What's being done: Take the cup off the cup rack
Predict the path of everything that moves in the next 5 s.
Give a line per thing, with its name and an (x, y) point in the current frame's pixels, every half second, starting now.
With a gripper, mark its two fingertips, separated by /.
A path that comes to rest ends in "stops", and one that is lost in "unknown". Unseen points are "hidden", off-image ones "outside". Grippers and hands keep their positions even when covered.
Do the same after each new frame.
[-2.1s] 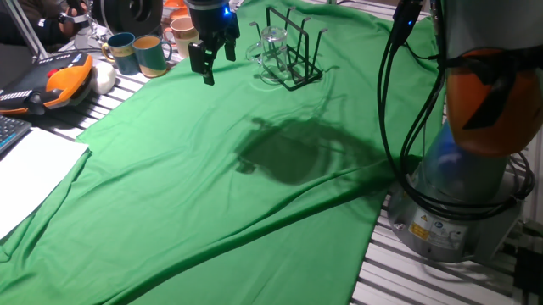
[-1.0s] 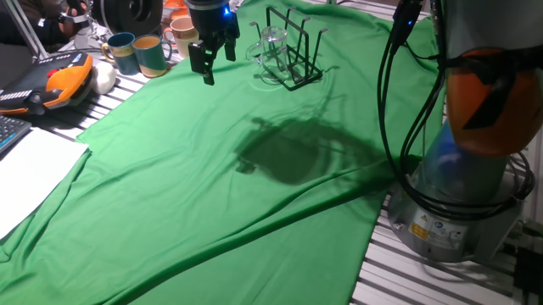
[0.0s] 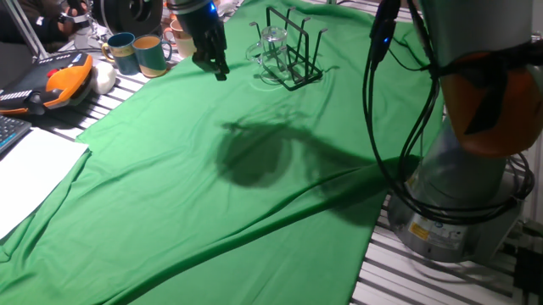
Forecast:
gripper: (222, 78)/(225, 71) (222, 75)/(224, 72) (211, 67)/(213, 65) (203, 66)/(206, 65) (201, 64)/(204, 63) (198, 57)/(202, 57) (192, 44)/(196, 43) (189, 39)/(193, 38) stops

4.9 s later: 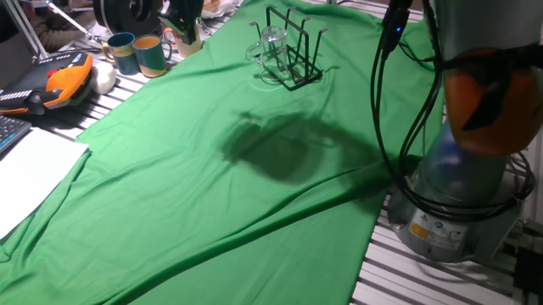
gripper: (189, 41)/(191, 39) (189, 41)/(191, 38) (190, 41)/(191, 38) (189, 35)/(190, 33) (194, 27)/(194, 25) (206, 20)/(207, 17) (217, 10)/(218, 8) (224, 14)/(226, 8) (238, 20)/(240, 8) (243, 30)/(245, 19) (247, 36)/(248, 25)

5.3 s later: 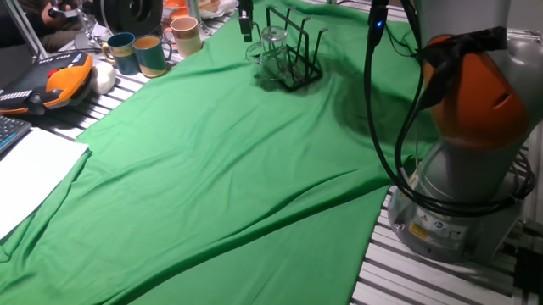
clear glass mug: (271, 53) (271, 53) (271, 53) (271, 53) (270, 49) (268, 36) (263, 23) (255, 17) (245, 34) (239, 59) (240, 71)
gripper: (249, 40)/(250, 29) (252, 44)/(253, 33) (254, 50)/(255, 39) (256, 49)/(256, 43) (254, 45)/(255, 41) (252, 30)/(253, 26) (246, 15)/(247, 11) (237, 8)/(238, 4) (228, 24)/(230, 20) (221, 49)/(224, 45) (223, 64)/(227, 60)

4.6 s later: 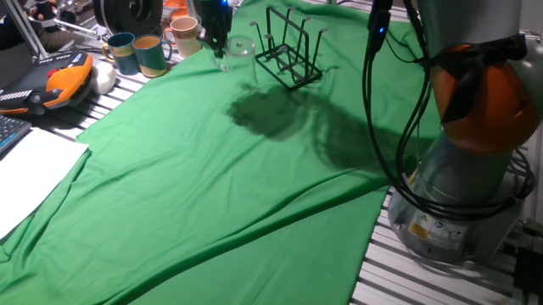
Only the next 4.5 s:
clear glass mug: (238, 64) (241, 73) (243, 81) (243, 80) (245, 78) (243, 91) (242, 97) stops
gripper: (220, 54)/(224, 49) (224, 66)/(227, 61) (226, 70)/(230, 66) (227, 69)/(230, 64) (227, 69)/(230, 65) (226, 82)/(230, 78) (224, 89)/(231, 80) (223, 79)/(236, 64) (234, 57)/(239, 49) (239, 41)/(239, 40)

